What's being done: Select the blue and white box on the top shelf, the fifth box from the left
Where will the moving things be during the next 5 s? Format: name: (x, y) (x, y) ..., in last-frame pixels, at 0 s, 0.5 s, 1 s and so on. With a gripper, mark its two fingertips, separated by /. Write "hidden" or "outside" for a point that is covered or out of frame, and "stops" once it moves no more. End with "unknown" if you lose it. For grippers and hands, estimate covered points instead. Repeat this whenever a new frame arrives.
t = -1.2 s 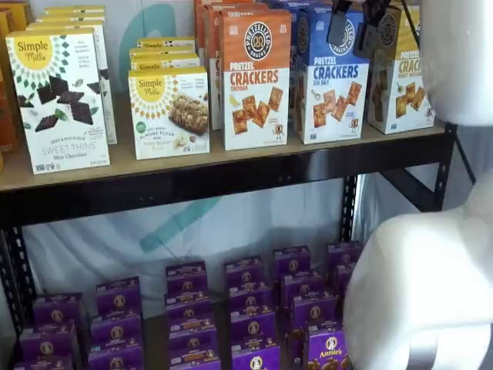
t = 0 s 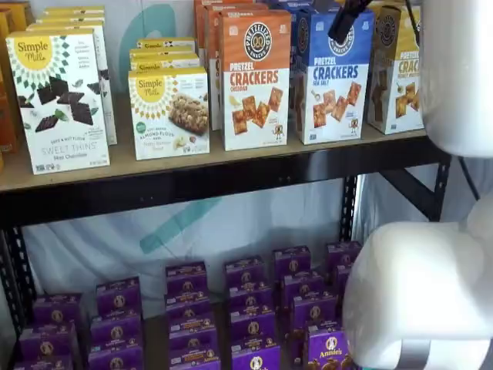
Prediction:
robot gripper: (337, 41)/(320, 12) (330, 28)/(317, 0) (330, 23)/(316, 0) (327, 25)/(314, 0) (329, 31)/(317, 3) (334, 39)/(321, 10) (337, 45)/(323, 15) (336, 48)/(324, 21) (334, 50)/(326, 28) (334, 50)/(328, 32) (338, 47)/(332, 29)

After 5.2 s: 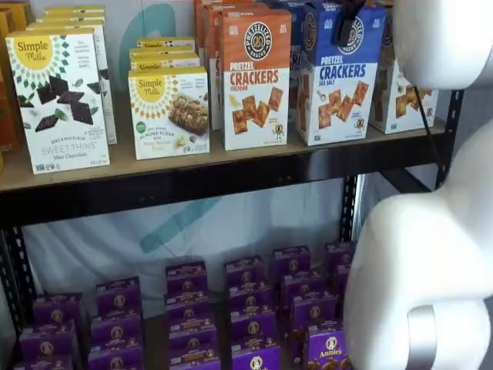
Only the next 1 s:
blue and white pretzel crackers box: (340, 75) (350, 89) (361, 104)
robot gripper: (340, 45)/(334, 29) (351, 60)/(344, 42) (363, 74)/(355, 55)

